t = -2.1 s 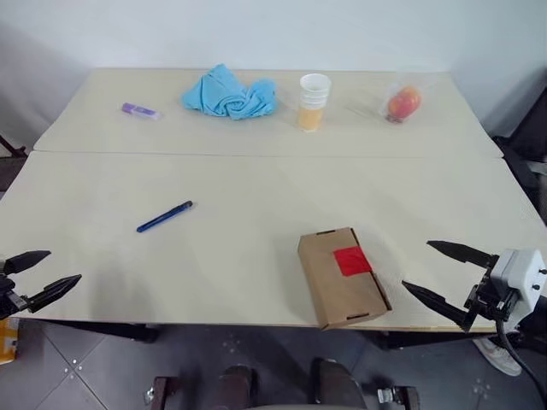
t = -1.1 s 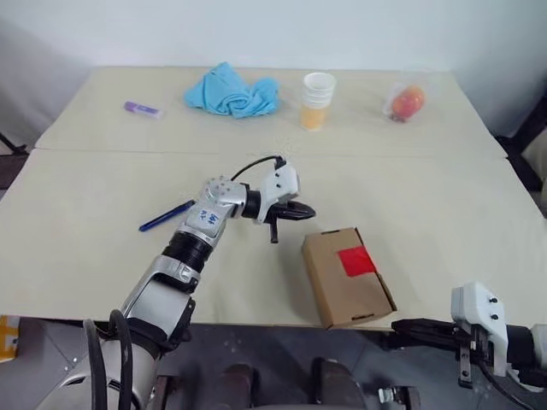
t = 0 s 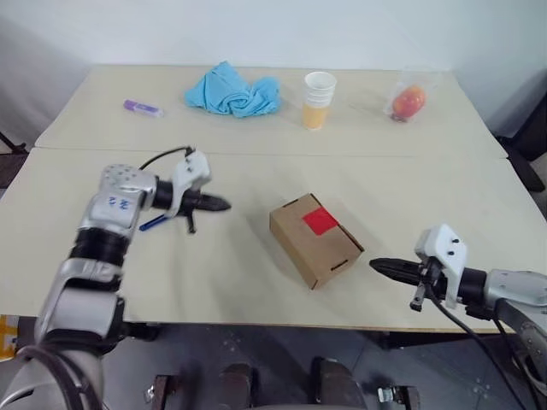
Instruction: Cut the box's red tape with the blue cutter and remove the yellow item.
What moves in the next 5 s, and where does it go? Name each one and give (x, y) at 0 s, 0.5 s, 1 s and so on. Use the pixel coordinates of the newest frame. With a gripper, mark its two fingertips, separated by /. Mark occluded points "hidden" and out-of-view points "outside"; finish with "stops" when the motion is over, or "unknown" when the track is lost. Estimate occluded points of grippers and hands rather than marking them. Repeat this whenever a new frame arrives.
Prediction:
cardboard box with red tape: (316, 241) (319, 240) (321, 237) (320, 235) (320, 235) (318, 236) (318, 236) (321, 237) (327, 238) stops
blue cutter: (168, 215) (172, 214) (167, 215) (162, 218) (160, 218) (157, 220) (159, 221) (190, 243) (242, 280) (289, 295) (306, 293)
left gripper: (230, 205)/(231, 208) (285, 245)/(285, 249) (219, 234)/(226, 245) (129, 218)/(145, 237) (101, 221)/(125, 241) (139, 215)/(158, 236) (143, 222)/(153, 235) (171, 245)/(174, 253) (222, 276)/(221, 284) (268, 290)/(268, 300) (286, 290)/(287, 299)
right gripper: (370, 261)/(369, 264) (365, 263)/(365, 266) (380, 240)/(371, 258) (394, 214)/(375, 249) (381, 217)/(363, 269) (386, 231)/(371, 287) (388, 234)/(370, 290) (380, 248)/(364, 303) (367, 270)/(356, 325) (364, 290)/(354, 335) (366, 293)/(358, 324)

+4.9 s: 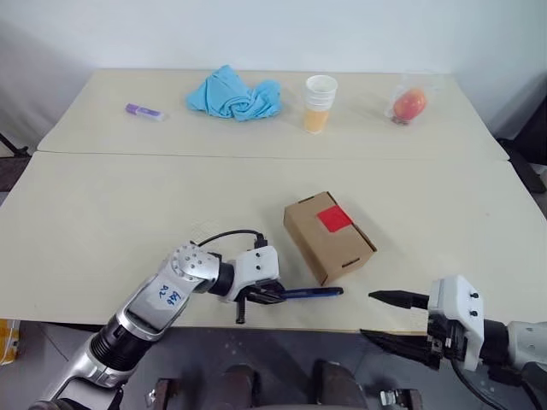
blue cutter: (306, 293) (308, 292) (315, 298) (317, 301) (318, 303) (319, 305) (318, 304) (318, 303) (319, 302) (327, 290) (335, 286)
left gripper: (285, 290)/(286, 299) (288, 290)/(288, 298) (295, 294)/(295, 302) (297, 296)/(297, 305) (297, 297)/(297, 306) (297, 298)/(297, 307) (297, 297)/(297, 307) (297, 297)/(297, 306) (299, 295)/(299, 304) (300, 280)/(298, 290) (308, 275)/(307, 285)
right gripper: (368, 295)/(359, 331) (355, 288)/(353, 297) (345, 288)/(345, 291) (339, 291)/(338, 296) (334, 293)/(330, 300) (329, 296)/(327, 306) (339, 300)/(338, 307) (336, 298)/(335, 303) (336, 293)/(336, 297) (377, 272)/(365, 284) (363, 275)/(349, 289)

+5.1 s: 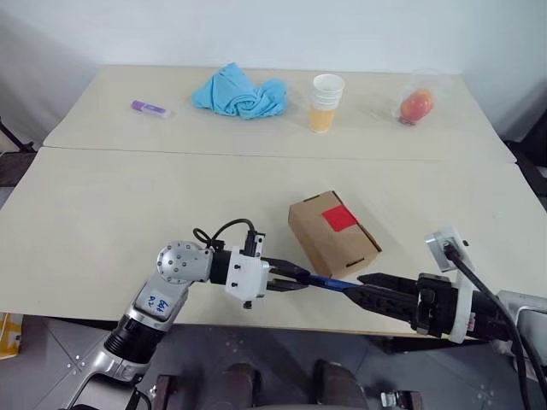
blue cutter: (337, 285) (336, 285) (336, 285) (334, 286) (332, 291) (395, 252) (402, 226) (392, 208) (383, 190) (384, 196) (381, 202)
left gripper: (310, 274)/(309, 285) (310, 274)/(309, 285) (310, 274)/(309, 285) (308, 270)/(306, 286) (294, 256)/(291, 291) (243, 231)/(243, 244) (278, 227)/(278, 231) (302, 223)/(302, 227) (325, 219)/(325, 223) stops
right gripper: (357, 278)/(343, 290) (352, 281)/(340, 291) (348, 282)/(342, 288) (347, 283)/(344, 287) (355, 288)/(352, 293) (429, 255)/(426, 260) (428, 227)/(426, 232) (412, 207)/(410, 211) (396, 188)/(394, 191) (397, 194)/(396, 197) (393, 200)/(391, 203)

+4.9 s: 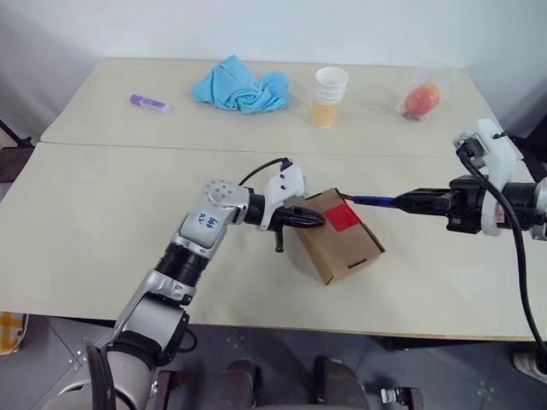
blue cutter: (382, 202) (377, 203) (378, 206) (379, 209) (379, 211) (374, 209) (372, 210) (377, 216) (377, 218) (375, 219) (371, 218)
right gripper: (394, 200)/(392, 203) (389, 201)/(387, 204) (390, 206)/(388, 209) (392, 211)/(389, 215) (392, 218)/(390, 222) (386, 215)/(384, 219) (386, 217)/(383, 222) (393, 228)/(390, 233) (394, 232)/(391, 237) (392, 235)/(389, 240) (385, 234)/(383, 239)

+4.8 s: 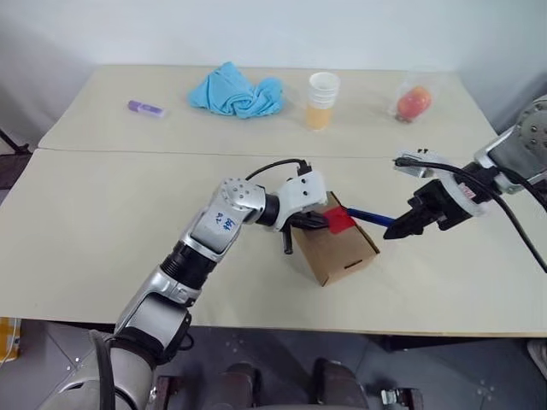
blue cutter: (371, 218) (371, 219) (378, 225) (379, 226) (381, 226) (388, 233) (393, 245) (418, 227) (424, 223) stops
left gripper: (328, 220)/(328, 225) (327, 221)/(327, 226) (327, 222)/(327, 227) (327, 223)/(327, 228) (327, 224)/(327, 229) (327, 225)/(327, 229) (327, 225)/(327, 229) (325, 224)/(325, 228) (304, 232)/(304, 236) (277, 243)/(277, 247) (270, 249)/(270, 252)
right gripper: (385, 233)/(383, 238) (385, 235)/(382, 240) (396, 247)/(393, 252) (398, 247)/(396, 252) (401, 247)/(398, 253) (410, 258)/(407, 264) (416, 270)/(412, 276) (441, 257)/(437, 262) (441, 235)/(433, 245) (433, 213)/(420, 228) (400, 212)/(390, 225)

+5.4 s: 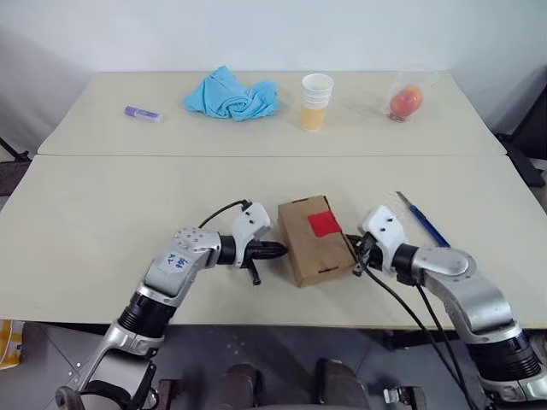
cardboard box with red tape: (317, 242) (295, 248) (290, 250) (288, 250) (288, 250) (287, 250) (289, 251) stops
blue cutter: (426, 224) (425, 223) (423, 223) (421, 222) (420, 222) (419, 222) (415, 221) (416, 221) (415, 221) (412, 220) (409, 220)
left gripper: (287, 248)/(287, 251) (265, 258)/(265, 261) (270, 239)/(270, 243) (278, 227)/(278, 231) (281, 233)/(281, 237) (280, 236)/(280, 239) stops
right gripper: (344, 236)/(344, 238) (321, 250)/(320, 254) (331, 235)/(317, 245) (338, 224)/(313, 236) (334, 230)/(308, 240) (338, 232)/(311, 243) (330, 224)/(311, 242) (339, 222)/(329, 241) (339, 233)/(332, 242) (322, 243)/(320, 245) (308, 245)/(306, 248)

